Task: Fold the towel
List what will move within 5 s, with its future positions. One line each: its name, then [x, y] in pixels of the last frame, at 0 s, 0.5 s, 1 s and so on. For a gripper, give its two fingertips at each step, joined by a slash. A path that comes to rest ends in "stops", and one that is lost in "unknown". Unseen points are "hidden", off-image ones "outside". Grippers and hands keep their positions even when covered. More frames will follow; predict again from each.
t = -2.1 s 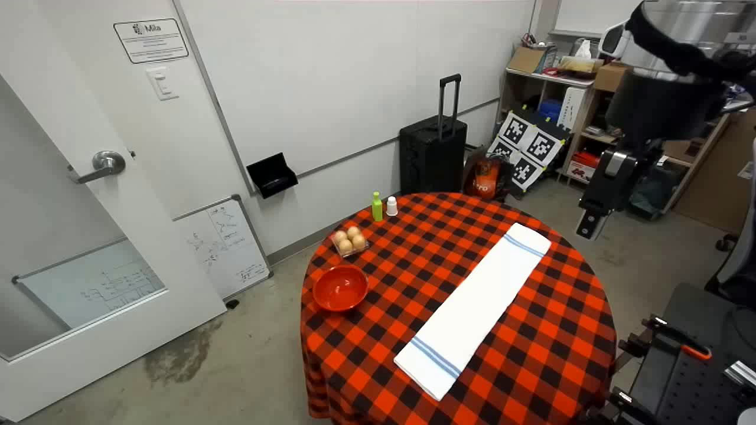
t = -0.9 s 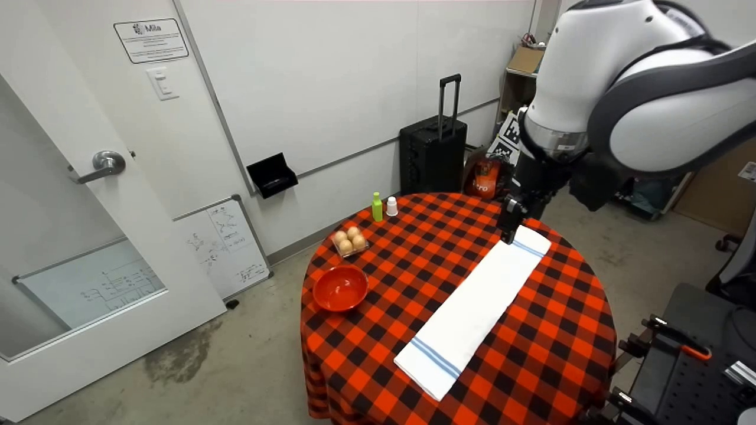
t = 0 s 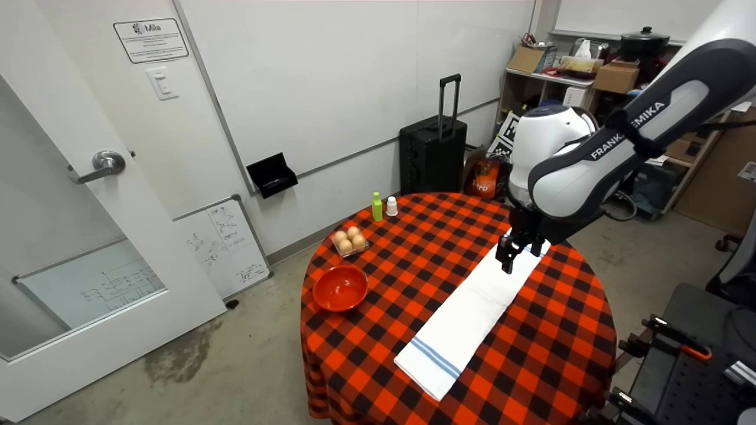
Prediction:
gripper: [533, 254]/[507, 270] [532, 257]/[507, 273] [519, 265]/[495, 282] [505, 272]/[482, 287] [496, 272]/[474, 287] [495, 277]/[474, 292] [492, 278]/[471, 293] [486, 283]/[473, 292] [480, 284]/[479, 285] [479, 281]/[478, 282] [483, 268]/[483, 269]

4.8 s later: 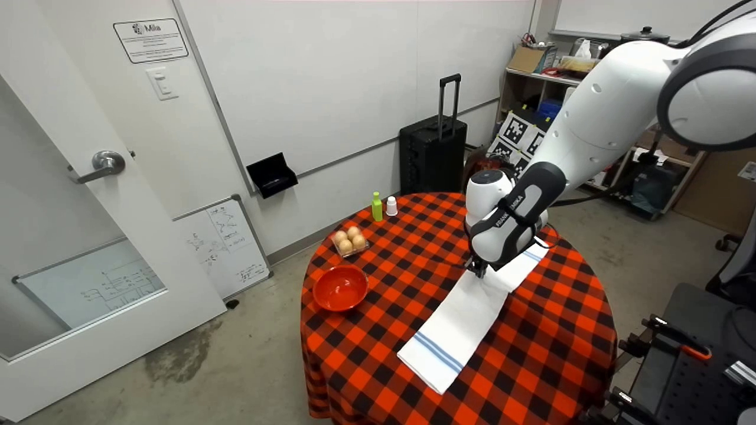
white towel with blue stripes: [475, 306] [476, 304] [478, 291] [480, 278] [500, 241] [540, 197] [566, 197] [537, 251] [508, 306] [492, 327] [486, 333]
gripper: [480, 275]/[480, 275] [489, 260]/[488, 261] [481, 241]/[480, 241] [491, 224]/[490, 224] [513, 185]/[512, 185] [556, 144]/[555, 145] [578, 145]/[576, 145] [526, 224]/[525, 225] [492, 287]/[490, 287] [454, 322]/[453, 322] [447, 310]/[446, 311]

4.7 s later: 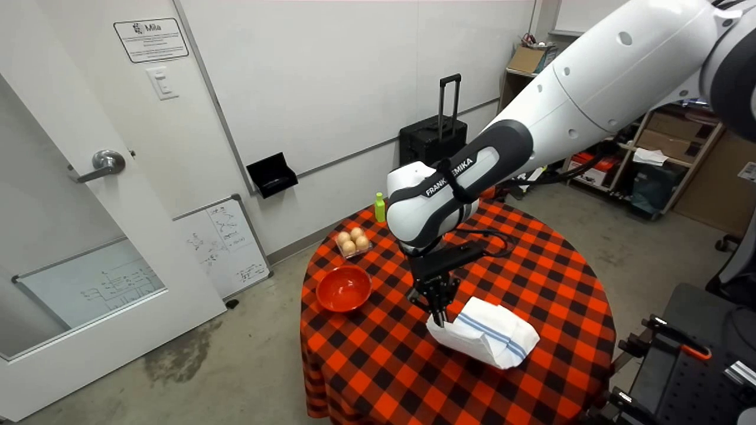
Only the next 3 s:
gripper: [445, 323]/[444, 324] [455, 296]/[454, 297] [472, 290]/[471, 290] [480, 289]/[479, 289] [495, 285]/[482, 290] [501, 274]/[474, 283] [516, 278]/[490, 291]

